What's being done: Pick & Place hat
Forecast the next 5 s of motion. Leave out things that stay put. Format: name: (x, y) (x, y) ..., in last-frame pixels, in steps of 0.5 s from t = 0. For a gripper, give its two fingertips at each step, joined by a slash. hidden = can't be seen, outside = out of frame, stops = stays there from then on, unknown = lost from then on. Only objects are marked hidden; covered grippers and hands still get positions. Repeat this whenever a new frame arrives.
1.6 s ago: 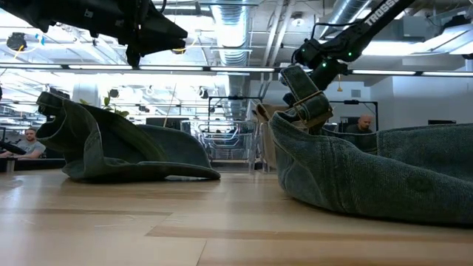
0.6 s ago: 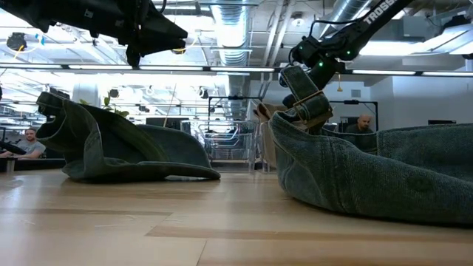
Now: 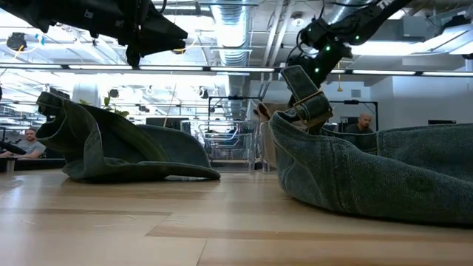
dark green baseball cap: (381, 167) (381, 167) (381, 167) (381, 167) (380, 167) (380, 168) (379, 168) (379, 168) (379, 169) (379, 169) (371, 172)
robot's right gripper: (289, 104)/(295, 99) (296, 76)/(301, 74) (310, 69)/(307, 77) (344, 83)/(331, 91) (348, 111)/(333, 117) (351, 144)/(336, 149) (337, 135)/(323, 139) (333, 142)/(321, 144) (343, 148)/(331, 150) (344, 150)/(334, 151) (351, 155)/(350, 155)

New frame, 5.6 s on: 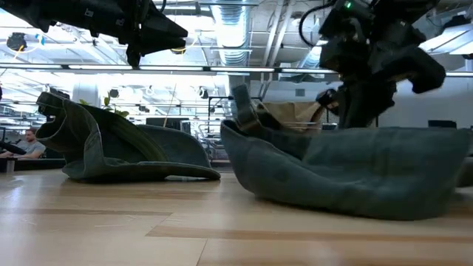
dark green baseball cap: (345, 166) (299, 96) (333, 18) (325, 26) (319, 40) (313, 55) (307, 58) (307, 56) (307, 49) (307, 41) (308, 38)
robot's left gripper: (186, 43)/(188, 35) (186, 43)/(188, 35) (186, 43)/(188, 35) (186, 43)/(187, 35) (186, 43)/(187, 35) (205, 0)/outside outside outside outside outside outside
robot's right gripper: (342, 137)/(342, 137) (337, 77)/(337, 77) (354, 18)/(354, 18) (358, 33)/(358, 33) (360, 39)/(360, 39) (355, 51)/(355, 51) (351, 54)/(351, 54) (351, 52)/(351, 52) (354, 43)/(354, 43) (353, 39)/(353, 39) (357, 28)/(357, 28)

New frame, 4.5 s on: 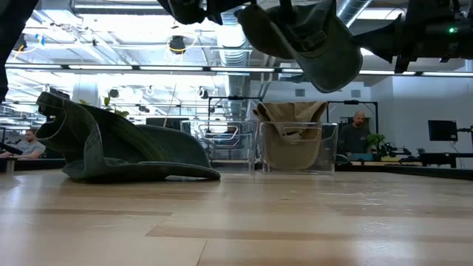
dark green baseball cap: (307, 41) (308, 38) (309, 34) (310, 31) (311, 31) (312, 31) (312, 31) (312, 30) (312, 31) (313, 38) (313, 52)
robot's right gripper: (353, 39)/(353, 39) (357, 28)/(357, 28) (356, 32)/(356, 32) (357, 29)/(357, 29) (358, 22)/(358, 22) (358, 23)/(358, 23) (357, 27)/(357, 27) (357, 24)/(357, 24) (358, 22)/(358, 22) (356, 31)/(356, 31) (356, 43)/(356, 43)

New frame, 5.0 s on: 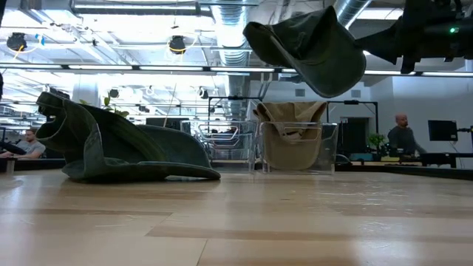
dark green baseball cap: (313, 52) (306, 43) (299, 34) (292, 26) (288, 25) (283, 25) (272, 36) (261, 57) (259, 64) stops
robot's left gripper: outside outside (270, 27)/(275, 18) (267, 31)/(272, 23) (267, 32)/(272, 25) (267, 35)/(268, 34) (250, 48)/(250, 48) (238, 72)/(239, 72) (231, 83)/(232, 82) stops
robot's right gripper: (356, 43)/(356, 43) (357, 43)/(357, 43) (357, 24)/(357, 24) (326, 20)/(326, 20) (322, 8)/(322, 8) (321, 13)/(322, 14) (329, 26)/(336, 29) outside outside (281, 12)/(280, 17) (291, 7)/(286, 16)

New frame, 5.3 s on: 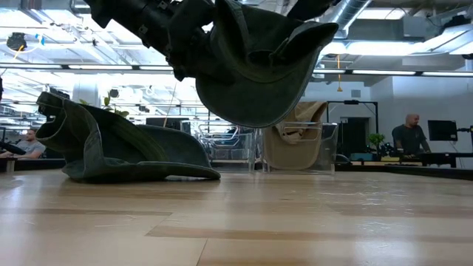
dark green baseball cap: (259, 64) (260, 63) (261, 61) (273, 67) (299, 86) (314, 76) (327, 70) (330, 78) (331, 75) (332, 69) (330, 65)
robot's left gripper: (232, 82)/(232, 81) (232, 82)/(232, 81) (232, 81)/(233, 81) (235, 78)/(236, 76) (232, 75)/(237, 68) (188, 48)/(190, 39) (169, 24)/(168, 10) (171, 21)/(170, 7) (174, 22)/(173, 7) (175, 17)/(172, 1) (175, 14)/outside
robot's right gripper: (288, 20)/(285, 26) (283, 36)/(283, 38) (283, 34)/(283, 34) (282, 28)/(282, 28) (287, 34)/(287, 34) (303, 20)/(303, 20) (327, 15)/(327, 15) (329, 18)/(329, 18) (328, 3)/(328, 3) outside outside

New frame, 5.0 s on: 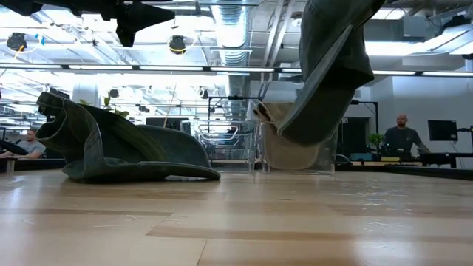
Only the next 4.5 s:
dark green baseball cap: (330, 65) (324, 52) (286, 42) (253, 75) (228, 113) (226, 127) stops
robot's left gripper: (175, 14)/outside (175, 13)/outside (178, 16)/(177, 1) (182, 33)/(184, 23) (181, 38)/(184, 29) (181, 37)/(184, 28) (181, 37)/(184, 28) (181, 40)/(184, 31) (180, 48)/(182, 37) (181, 41)/(181, 28)
robot's right gripper: outside outside outside (232, 39)/(232, 39) (221, 66)/(221, 66) (231, 98)/(231, 98) (228, 99)/(230, 99) (229, 82)/(234, 83) (259, 10)/(257, 20) (285, 2)/(282, 8)

